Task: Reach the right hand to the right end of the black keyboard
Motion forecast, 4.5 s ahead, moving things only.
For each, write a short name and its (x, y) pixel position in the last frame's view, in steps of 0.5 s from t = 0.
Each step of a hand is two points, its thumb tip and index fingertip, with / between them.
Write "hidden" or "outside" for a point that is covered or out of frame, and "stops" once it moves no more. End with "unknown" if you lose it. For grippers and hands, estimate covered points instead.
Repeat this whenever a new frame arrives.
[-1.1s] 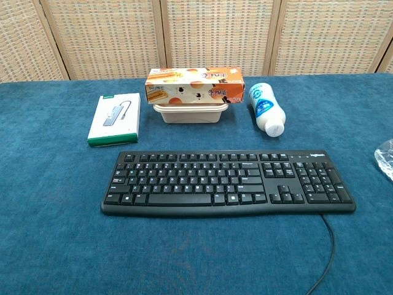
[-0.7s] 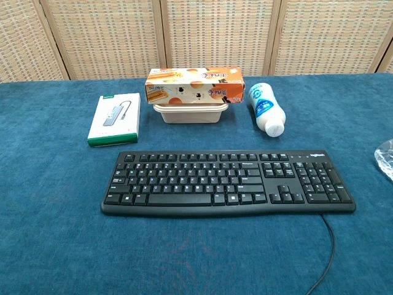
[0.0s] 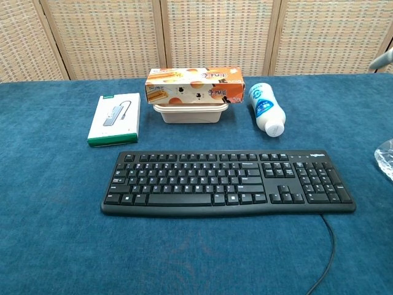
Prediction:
five-fingered robot hand: (392, 83)/(371, 66) (367, 149)/(331, 138) (352, 170)/(316, 162) (347, 174)/(315, 168) (347, 176)/(316, 172) (349, 177)/(320, 172) (349, 176)/(319, 171) (345, 158)/(313, 152) (352, 116)/(309, 108) outside

